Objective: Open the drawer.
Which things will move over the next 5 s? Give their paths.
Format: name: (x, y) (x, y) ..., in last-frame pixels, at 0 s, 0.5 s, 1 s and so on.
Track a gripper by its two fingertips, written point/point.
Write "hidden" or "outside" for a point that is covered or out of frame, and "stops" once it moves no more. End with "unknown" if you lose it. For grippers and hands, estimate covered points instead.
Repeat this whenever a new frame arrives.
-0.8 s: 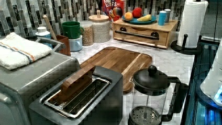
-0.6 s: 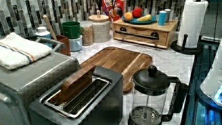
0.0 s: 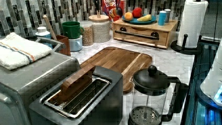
black robot gripper: (98, 12)/(117, 10) (104, 14)/(119, 12) (113, 16)/(124, 12) (121, 18)/(129, 13) (125, 24)/(132, 19) (126, 32)/(133, 27) (126, 39)/(132, 33) (127, 41)/(133, 35) (127, 41)/(134, 35) (127, 41)/(134, 35) (125, 42)/(132, 36)

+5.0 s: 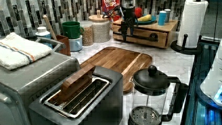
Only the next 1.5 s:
wooden drawer with black handle: (141, 35) (136, 39) (133, 41) (132, 41)
black robot gripper: (125, 42)/(132, 36) (115, 49)/(123, 43) (109, 53)/(118, 47) (108, 52)/(117, 47)

